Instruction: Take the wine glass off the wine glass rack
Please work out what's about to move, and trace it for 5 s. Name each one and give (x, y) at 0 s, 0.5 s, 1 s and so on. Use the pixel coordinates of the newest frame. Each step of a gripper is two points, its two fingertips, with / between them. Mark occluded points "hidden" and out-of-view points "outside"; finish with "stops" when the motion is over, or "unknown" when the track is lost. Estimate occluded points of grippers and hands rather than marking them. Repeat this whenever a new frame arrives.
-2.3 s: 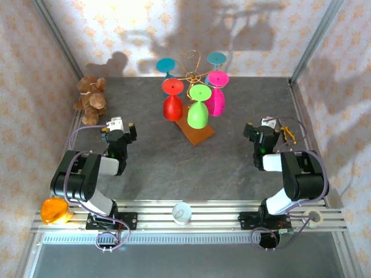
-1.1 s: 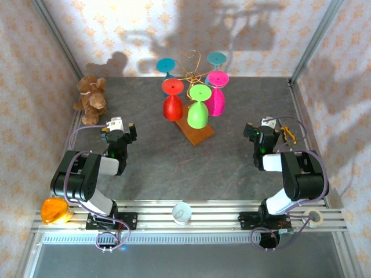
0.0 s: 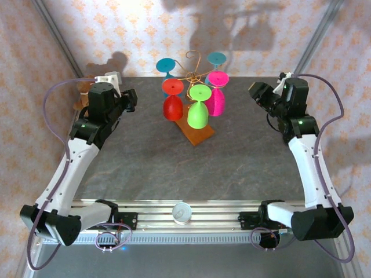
robot's left gripper: (122, 93)/(131, 91) (138, 98)/(147, 97) (139, 97)/(148, 95) (139, 97)/(147, 95) (137, 97)/(146, 96) (136, 97)/(145, 95) stops
robot's right gripper: (252, 87)/(259, 93) (221, 86)/(225, 93) (210, 89)/(213, 94) (208, 92)/(211, 97) (207, 91)/(209, 94) (207, 92)/(207, 92) (207, 92)/(207, 93) (207, 91)/(208, 91) (205, 90)/(206, 91) (203, 91)/(203, 92) (200, 90)/(200, 90)

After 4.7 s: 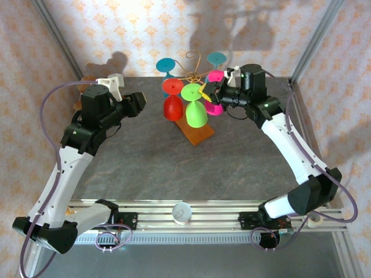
green wine glass: (195, 107) (195, 103) (196, 101) (200, 101) (205, 102) (212, 107) (214, 119) (208, 139) (192, 155) (185, 152) (187, 145)
robot's left gripper: (134, 97)/(143, 95) (134, 95)/(143, 94) (135, 96)/(143, 94) (135, 96)/(143, 94) (135, 96)/(143, 94) (135, 96)/(143, 94) (137, 107)/(146, 104) (136, 132)/(144, 130) (145, 152)/(153, 148) (149, 164)/(159, 157) (157, 163)/(164, 152)
robot's right gripper: (200, 91)/(200, 91) (200, 88)/(201, 88) (202, 85)/(202, 85) (206, 87)/(206, 87) (213, 87)/(213, 87) (220, 91)/(221, 91) (225, 103)/(225, 103) (210, 129)/(211, 129) (186, 155)/(187, 155) (174, 165)/(174, 164) (173, 160)/(174, 160)

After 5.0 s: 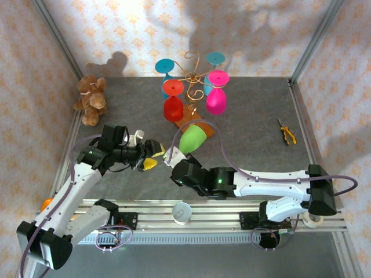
green wine glass: (187, 145) (186, 142) (187, 139) stops
robot's left gripper: (157, 162)/(164, 152) (164, 156)/(169, 147) (167, 154)/(170, 149) (169, 150)/(169, 150) (169, 150)/(169, 150) (169, 148)/(169, 148) (168, 149)/(168, 149) (169, 147)/(169, 147) stops
robot's right gripper: (173, 160)/(174, 160) (171, 159)/(171, 158) (170, 156)/(170, 155) (169, 157)/(169, 157) (169, 159)/(169, 158) (167, 156)/(171, 152) (185, 138)/(192, 134) (188, 132)/(200, 128) (177, 131)/(188, 128) (180, 135)/(183, 134) (182, 136)/(183, 135)

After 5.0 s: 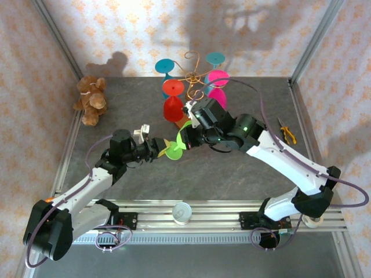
green wine glass: (186, 138) (191, 142) (201, 149) (205, 151) stops
robot's left gripper: (170, 146)/(170, 144) (167, 151)/(171, 145) (158, 153)/(164, 149) (155, 152)/(162, 148) (155, 152)/(162, 148) (155, 152)/(162, 148) (155, 152)/(162, 148) (156, 143)/(162, 139) (152, 126)/(158, 122) (146, 115)/(153, 110) (146, 114)/(154, 109)
robot's right gripper: (182, 135)/(183, 135) (186, 139)/(187, 139) (196, 146)/(196, 146) (200, 148)/(200, 148) (197, 148)/(198, 148) (196, 148)/(197, 148) (193, 149)/(199, 147) (195, 135)/(202, 134) (237, 112)/(243, 115) (242, 85)/(247, 93) (232, 78)/(236, 86)

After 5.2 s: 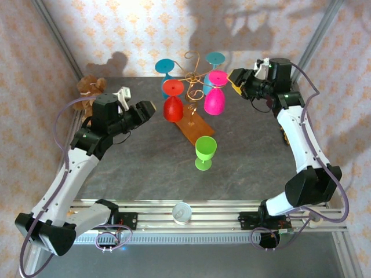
pink wine glass: (216, 94) (216, 94) (216, 94) (219, 93) (221, 92) (222, 92) (221, 93) (217, 92) (216, 87) (218, 84) (232, 87)
robot's right gripper: (228, 77)/(232, 84) (224, 74)/(228, 81) (224, 76)/(225, 79) (224, 76)/(225, 78) (225, 76)/(226, 76) (226, 75)/(226, 75) (224, 78)/(224, 78) (219, 76)/(219, 76) (218, 70)/(218, 71) (221, 67)/(221, 68) (236, 69)/(236, 69)

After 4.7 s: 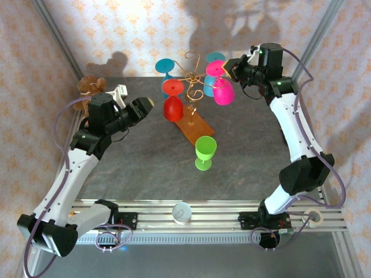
pink wine glass: (220, 83) (239, 89) (236, 102) (218, 120) (200, 138) (186, 144) (178, 142) (177, 137) (175, 136) (172, 134) (169, 129)
robot's left gripper: (146, 108)/(152, 103) (144, 111)/(151, 105) (137, 122)/(145, 117) (135, 135)/(143, 130) (135, 145)/(143, 139) (134, 157)/(141, 150) (140, 163)/(146, 153) (146, 156)/(149, 146) (149, 151)/(152, 141) stops
robot's right gripper: (223, 67)/(223, 67) (245, 70)/(245, 71) (252, 90)/(252, 91) (232, 123)/(233, 123) (201, 134)/(201, 134) (172, 146)/(172, 146) (160, 160)/(160, 160) (161, 154)/(161, 153) (158, 152)/(158, 152) (156, 151)/(156, 151) (152, 147)/(152, 147)

